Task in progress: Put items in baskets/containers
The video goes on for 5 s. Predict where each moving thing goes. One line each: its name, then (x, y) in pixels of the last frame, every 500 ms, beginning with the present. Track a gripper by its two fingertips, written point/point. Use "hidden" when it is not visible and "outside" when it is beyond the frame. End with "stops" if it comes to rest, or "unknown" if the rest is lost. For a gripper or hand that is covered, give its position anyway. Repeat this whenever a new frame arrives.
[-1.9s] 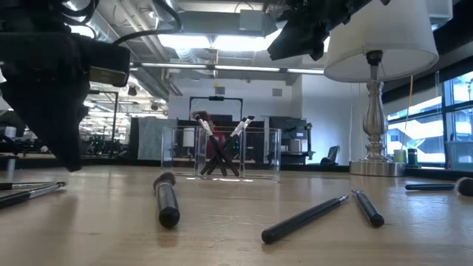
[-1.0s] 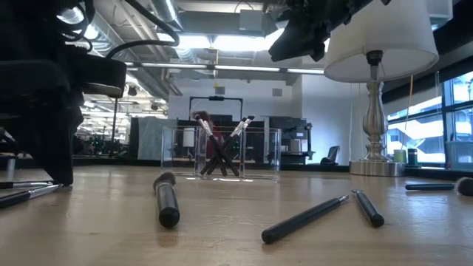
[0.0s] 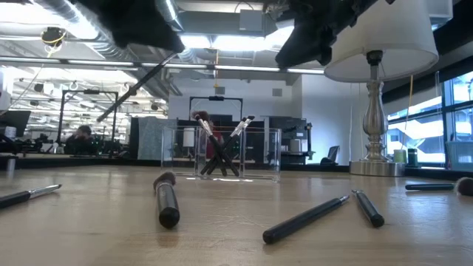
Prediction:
thin black eyeliner brush: (138, 86) (201, 45) (228, 59) (254, 73) (240, 87) (234, 130) (234, 140) stops
makeup brush with small tan bristles: (449, 187) (449, 187) (449, 187) (449, 187) (449, 187) (449, 187) (449, 187) (449, 187) (449, 187) (436, 186) (433, 185)
robot's left gripper: (185, 49)/(185, 49) outside outside (256, 33)/(256, 33) (250, 51)/(251, 51) (240, 82)/(242, 82) (238, 82)/(242, 82) (240, 77)/(243, 77) stops
robot's right gripper: (278, 61)/(281, 66) (320, 43)/(324, 47) (321, 35)/(324, 40) (322, 37)/(325, 41) (321, 51)/(325, 54) (314, 55)/(318, 59) (357, 101)/(360, 105) (457, 160)/(451, 160) outside/(467, 178) outside/(466, 184) (439, 173)/(435, 170)

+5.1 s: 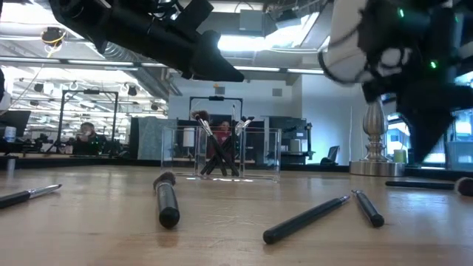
makeup brush with small tan bristles: (433, 185) (433, 185) (433, 185) (433, 185) (431, 185) (383, 113) (317, 61) (297, 83) (284, 100) (290, 114) (281, 126)
robot's left gripper: (239, 78)/(243, 79) (238, 79)/(242, 79) (245, 82)/(248, 82) (247, 79)/(250, 79) (247, 79)/(250, 79) (237, 80)/(240, 81) (199, 46)/(202, 49) (192, 53)/(195, 57) stops
robot's right gripper: (415, 159)/(413, 157) (448, 147)/(445, 148) outside outside outside (464, 132)/(463, 132) (346, 61)/(346, 61) (331, 59)/(332, 60) (318, 78)/(319, 79) (313, 98)/(315, 100) (288, 99)/(292, 104)

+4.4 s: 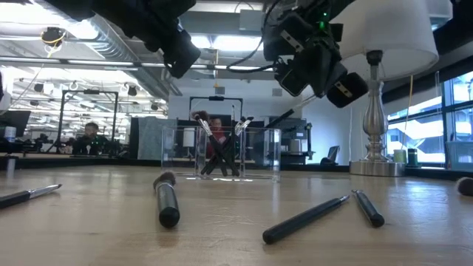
makeup brush with small tan bristles: (292, 112) (283, 123) (273, 135) (268, 142) stops
makeup brush with fluffy dark head: (469, 187) (469, 187) (469, 187) (461, 179) (441, 158) (421, 138) (293, 65) (270, 98) (261, 121) (253, 140) (253, 140)
robot's left gripper: (193, 53)/(196, 56) (193, 53)/(196, 56) (190, 58)/(193, 61) (197, 48)/(201, 51) (197, 50)/(200, 53) (200, 52)/(203, 55) (200, 53)/(203, 56) (206, 56)/(209, 58) (206, 58)/(209, 61) (208, 68)/(211, 70) (197, 74)/(201, 77)
robot's right gripper: (318, 95)/(319, 96) (280, 98)/(285, 104) (363, 89)/(367, 91) (469, 167)/outside outside (360, 118)/(361, 119) (289, 42)/(291, 43) (266, 74)/(269, 75) (258, 72)/(268, 74) (260, 48)/(269, 52) (274, 66)/(280, 65)

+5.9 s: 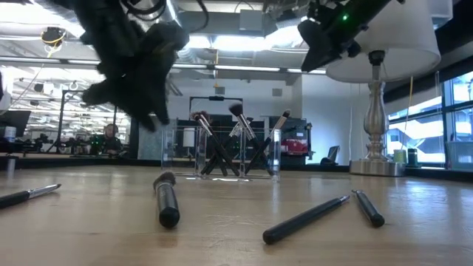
robot's left gripper: (156, 131)/(166, 125) (89, 161)/(109, 152) (69, 171)/(98, 161) (89, 175)/(109, 168) (68, 182)/(91, 175) (32, 193)/(55, 189) (33, 154)/(46, 153) outside outside outside outside
robot's right gripper: (302, 68)/(306, 69) (293, 57)/(296, 58) (289, 51)/(293, 52) (289, 50)/(292, 51) (287, 57)/(290, 58) (282, 58)/(286, 58) (276, 53)/(279, 55) stops

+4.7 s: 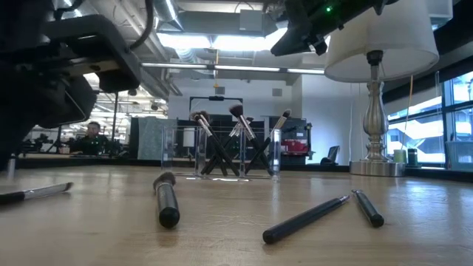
makeup brush with fluffy dark head: (253, 140) (253, 140) (253, 140) (253, 140) (253, 140) (253, 140) (253, 140) (256, 140) (264, 140) stops
slim black brush with silver ferrule: (12, 197) (27, 187) (28, 187) (30, 187) (32, 187) (34, 186) (51, 185) (103, 182) (141, 179) (126, 178) (136, 172)
clear acrylic brush organizer: (221, 153) (221, 153) (221, 153) (221, 153) (221, 153) (221, 153) (221, 153) (224, 153) (235, 154) stops
robot's left gripper: outside (7, 194)/(10, 194) (11, 193)/(15, 193) (18, 207)/(28, 207) (24, 207)/(26, 207) (28, 206)/(31, 206) (58, 196)/(61, 196) (125, 177)/(127, 177) (145, 181)/(146, 181) (134, 176)/(136, 176) (147, 170)/(148, 170)
robot's right gripper: (273, 52)/(275, 53) (273, 51)/(275, 53) (273, 51)/(275, 53) (272, 51)/(275, 52) (273, 51)/(276, 53) (273, 51)/(276, 53) (272, 49)/(275, 51) (273, 51)/(276, 52) (283, 64)/(286, 65) (277, 54)/(280, 56) (274, 46)/(277, 48)

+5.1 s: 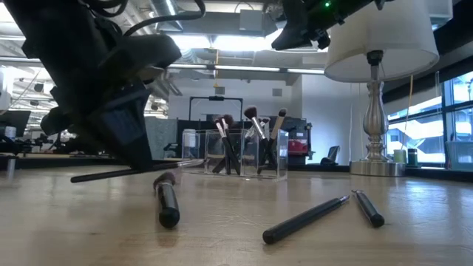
slim black brush with silver ferrule: (138, 171) (142, 169) (142, 161) (183, 81) (217, 64) (216, 98) (194, 104) (192, 111) (195, 133) (199, 143) (199, 143)
robot's left gripper: (147, 169)/(149, 169) (149, 168)/(150, 168) (148, 161)/(150, 160) (196, 66)/(197, 64) (217, 68)/(218, 67) (216, 89)/(217, 88) (191, 108)/(192, 107) (192, 106)/(193, 106) (203, 122)/(204, 122) (212, 109)/(220, 106) (203, 123)/(210, 112)
robot's right gripper: (273, 46)/(277, 47) (272, 43)/(275, 44) (270, 41)/(273, 43) (271, 43)/(274, 45) (277, 57)/(280, 58) (280, 61)/(283, 62) (276, 54)/(279, 56) stops

